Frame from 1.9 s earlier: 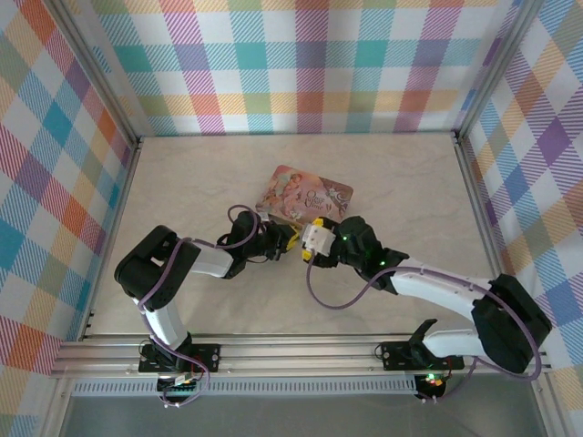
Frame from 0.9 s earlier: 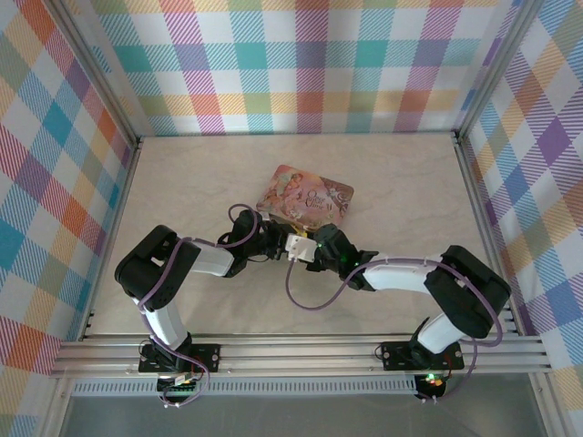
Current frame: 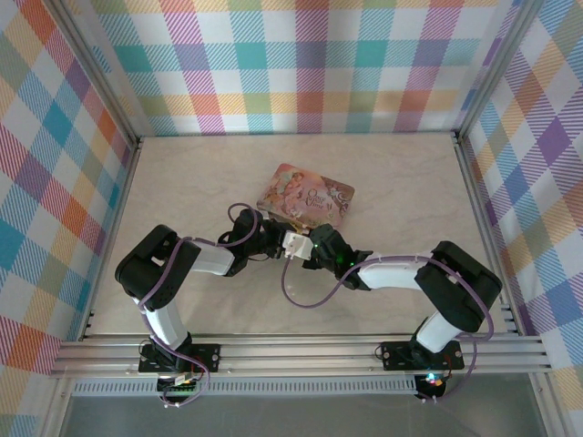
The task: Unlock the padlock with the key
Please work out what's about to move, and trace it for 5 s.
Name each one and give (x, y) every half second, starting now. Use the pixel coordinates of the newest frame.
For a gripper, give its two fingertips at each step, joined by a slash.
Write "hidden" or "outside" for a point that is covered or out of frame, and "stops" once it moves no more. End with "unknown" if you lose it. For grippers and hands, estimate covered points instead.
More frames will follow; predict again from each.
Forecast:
robot's left gripper: (298, 235)/(299, 233) (298, 235)/(299, 233) (297, 234)/(298, 231) (297, 234)/(298, 232) (297, 234)/(298, 232) (297, 237)/(298, 232) (292, 240)/(297, 229) (271, 236)/(279, 221) (234, 213)/(249, 194) (238, 195)/(256, 183) (258, 201)/(269, 194)

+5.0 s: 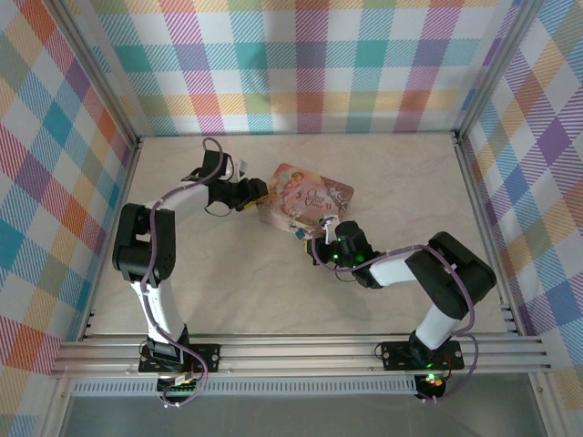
pink illustrated box: (303, 202) (301, 206) (300, 210) (299, 213) (295, 212) (291, 212) stops
small blue padlock: (300, 232) (301, 236) (302, 241) (303, 244) (304, 245) (305, 245) (303, 245) (302, 245) (302, 244) (297, 242) (297, 243)
small metal key: (307, 238) (308, 242) (309, 246) (309, 250) (308, 254) (305, 255) (301, 255) (301, 254) (301, 254) (292, 249) (292, 250)
robot's left gripper: (257, 201)/(268, 194) (260, 209)/(267, 205) (257, 222)/(263, 216) (254, 226)/(260, 220) (255, 232)/(261, 226) (257, 238)/(263, 232) stops
robot's right gripper: (307, 241)/(307, 241) (309, 243)/(309, 243) (311, 249)/(311, 249) (309, 255)/(314, 254) (315, 243)/(322, 242) (314, 230)/(321, 228) (310, 236)/(316, 234) (304, 241)/(309, 240) (304, 240)/(307, 239) (300, 240)/(304, 239) (299, 240)/(304, 238)

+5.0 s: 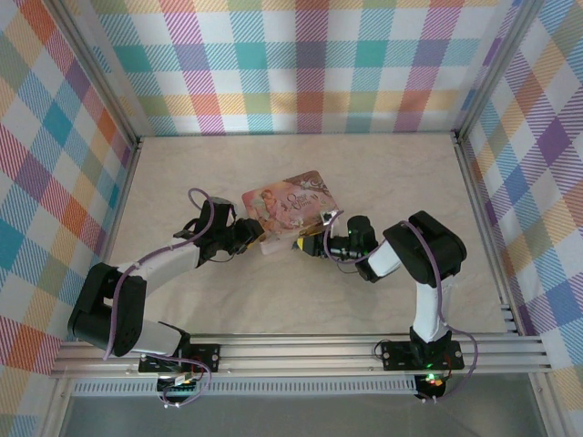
small blue padlock: (297, 243) (297, 243) (298, 244) (299, 244) (300, 244) (302, 244) (303, 242) (305, 239) (306, 236) stops
small metal key: (292, 250) (293, 251) (294, 251) (295, 252) (297, 253) (299, 253) (299, 251) (301, 248) (302, 245) (304, 243) (305, 241)
robot's left gripper: (256, 239)/(263, 232) (256, 238)/(262, 232) (256, 238)/(262, 232) (256, 238)/(262, 232) (255, 238)/(262, 232) (255, 238)/(262, 232) (256, 239)/(262, 233) (256, 239)/(262, 233) (255, 241)/(263, 233) (253, 239)/(264, 230) (279, 216)/(291, 209)
robot's right gripper: (299, 240)/(304, 238) (298, 240)/(304, 238) (299, 239)/(302, 238) (301, 239)/(302, 239) (302, 238)/(302, 238) (306, 237)/(306, 237) (307, 234)/(307, 234) (309, 232)/(309, 232) (311, 228)/(311, 228) (314, 225)/(314, 225) (315, 225)/(315, 225)

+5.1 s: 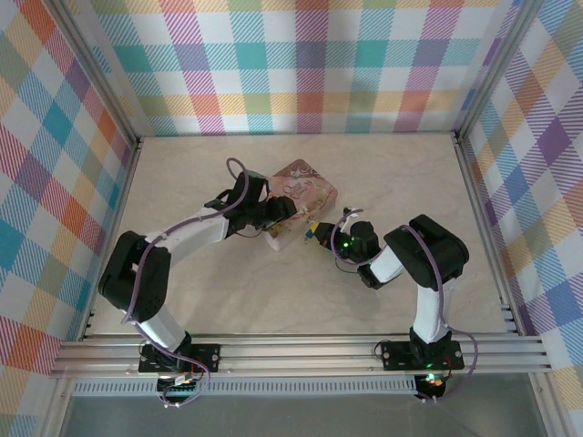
small blue padlock: (309, 232) (311, 230) (312, 229) (316, 227) (319, 225) (324, 223) (330, 229) (339, 259) (342, 278) stops
small metal key: (305, 240) (307, 239) (309, 237) (312, 234) (315, 232) (321, 229) (327, 237) (339, 269) (341, 287) stops
robot's left gripper: (283, 218)/(295, 211) (285, 219)/(296, 212) (284, 219)/(296, 212) (286, 220)/(298, 213) (284, 223)/(296, 216) (278, 224)/(291, 216) (262, 221)/(279, 210) (235, 206)/(258, 194) (222, 210)/(246, 198) stops
robot's right gripper: (315, 225)/(315, 225) (317, 223)/(317, 223) (319, 221)/(319, 221) (323, 223)/(323, 223) (325, 218)/(326, 218) (332, 216)/(332, 216) (334, 221)/(334, 221) (340, 254)/(341, 254) (341, 272)/(341, 272) (338, 273)/(338, 273) (336, 273)/(338, 273)

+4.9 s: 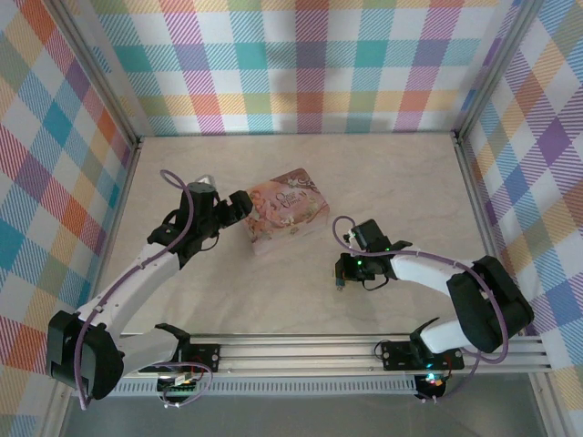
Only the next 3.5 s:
robot's left gripper: (219, 212)/(244, 200) (218, 212)/(243, 199) (204, 215)/(233, 201) (154, 204)/(184, 185) (159, 222)/(191, 210) (174, 218)/(206, 213) (186, 216)/(217, 215) (191, 216)/(221, 216)
robot's right gripper: (337, 273)/(338, 273) (337, 267)/(341, 267) (341, 247)/(354, 246) (374, 210)/(407, 210) (394, 218)/(426, 222) (388, 215)/(418, 217) (387, 206)/(417, 207) (387, 207)/(416, 208)

